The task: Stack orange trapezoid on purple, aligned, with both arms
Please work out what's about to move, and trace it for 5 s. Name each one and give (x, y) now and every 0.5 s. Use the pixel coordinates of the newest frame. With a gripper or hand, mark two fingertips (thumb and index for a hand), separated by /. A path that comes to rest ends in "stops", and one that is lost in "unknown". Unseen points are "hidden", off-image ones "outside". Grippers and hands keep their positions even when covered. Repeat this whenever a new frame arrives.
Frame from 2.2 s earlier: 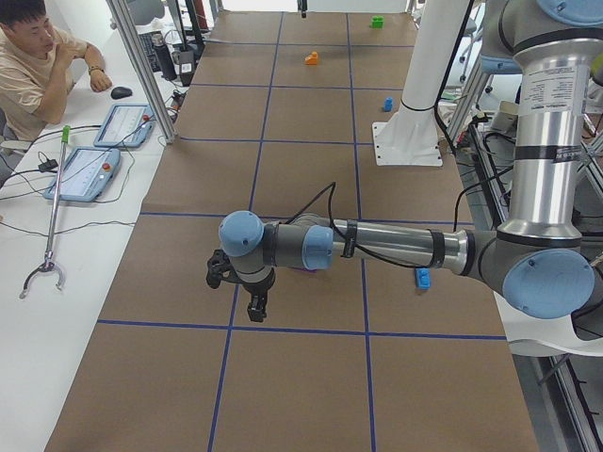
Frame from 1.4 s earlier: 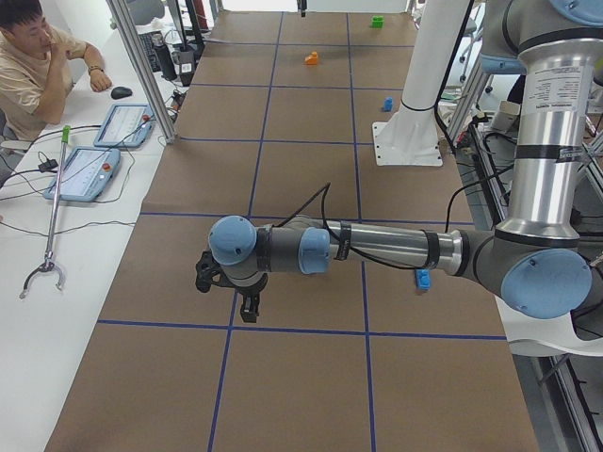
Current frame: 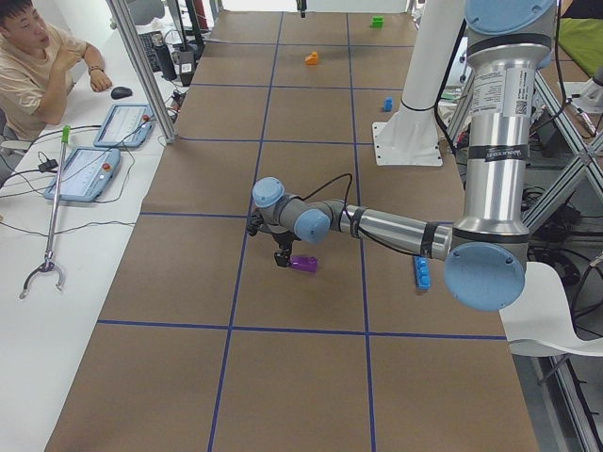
purple trapezoid block: (303, 264) (303, 264) (303, 265) (298, 245) (294, 194) (297, 147) (296, 143) stops
hand on the left: (64, 49)/(82, 56) (64, 49)/(82, 56) (64, 49)/(82, 56) (64, 49)/(81, 56) (63, 50)/(81, 57) (64, 51)/(82, 60) (65, 51)/(83, 60) (65, 52)/(83, 61) (65, 52)/(83, 61) (64, 51)/(81, 60) (54, 48)/(68, 50)
robot's left gripper: (288, 264)/(297, 241) (299, 271)/(308, 250) (305, 274)/(312, 257) (307, 256)/(309, 248) (298, 177)/(300, 170) (302, 144)/(303, 138) (300, 141)/(301, 136) (300, 141)/(301, 136) (300, 142)/(301, 137) (300, 142)/(301, 137) (296, 138)/(297, 126)

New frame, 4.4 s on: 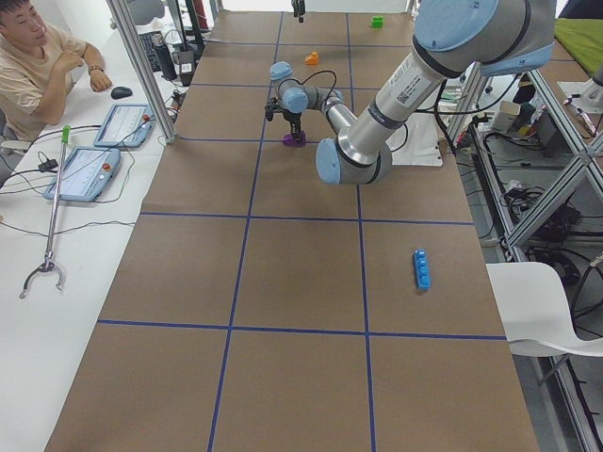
orange trapezoid block: (312, 58) (312, 58) (312, 58) (312, 58) (312, 58) (312, 58) (312, 58) (307, 62) (299, 68) (290, 74) (294, 92)
hand on the left: (65, 52)/(83, 61) (55, 49)/(70, 51) (46, 46)/(57, 41) (38, 43)/(47, 33) (34, 43)/(46, 32) (30, 43)/(44, 32) (30, 43)/(44, 32) (28, 44)/(42, 33) (25, 45)/(39, 34) stops
robot's left gripper: (300, 142)/(301, 137) (297, 139)/(298, 129) (290, 127)/(291, 111) (288, 125)/(289, 110) (288, 124)/(289, 109) (288, 123)/(289, 108) (288, 124)/(289, 109) (288, 124)/(288, 109) (287, 131)/(288, 114) (282, 171)/(287, 153) (269, 217)/(279, 198)
robot's right gripper: (301, 23)/(296, 18) (302, 24)/(297, 19) (302, 37)/(299, 31) (305, 53)/(305, 45) (308, 61)/(308, 52) (311, 63)/(311, 54) (313, 65)/(313, 57) (314, 64)/(313, 61) (305, 64)/(304, 61) (292, 77)/(292, 74) (304, 109)/(303, 106)

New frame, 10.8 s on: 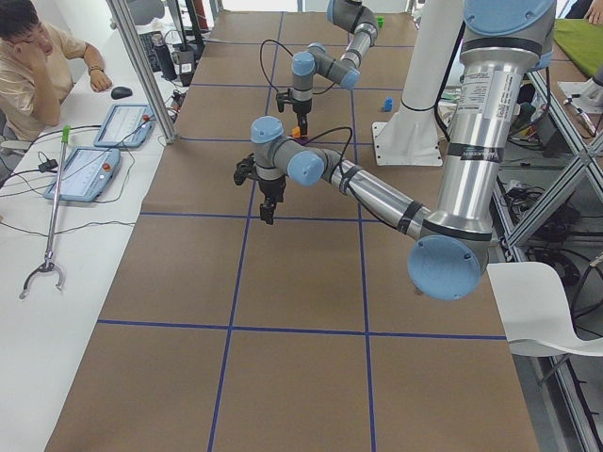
hand on the left: (18, 46)/(33, 37) (18, 46)/(33, 37) (18, 46)/(33, 37) (18, 46)/(33, 37) (18, 46)/(33, 37) (19, 47)/(34, 36) (17, 48)/(29, 38) (12, 50)/(16, 42) (18, 49)/(19, 42) (35, 46)/(38, 36) (52, 43)/(56, 31)
robot's left gripper: (270, 223)/(280, 203) (267, 226)/(277, 205) (256, 251)/(269, 226) (243, 297)/(258, 268) (246, 312)/(259, 282) (246, 315)/(257, 284) (246, 313)/(254, 281) stops
robot's right gripper: (302, 139)/(300, 126) (298, 116)/(296, 104) (293, 71)/(292, 61) (293, 28)/(292, 19) (299, 13)/(299, 6) stops

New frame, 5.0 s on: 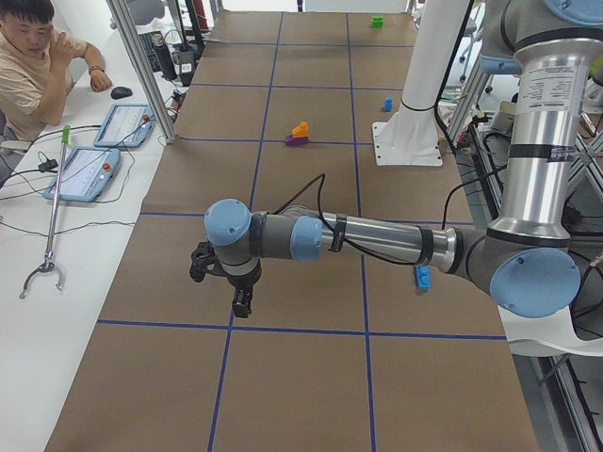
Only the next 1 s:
hand on the left: (52, 42)/(56, 31) (58, 47)/(70, 46) (62, 50)/(80, 56)

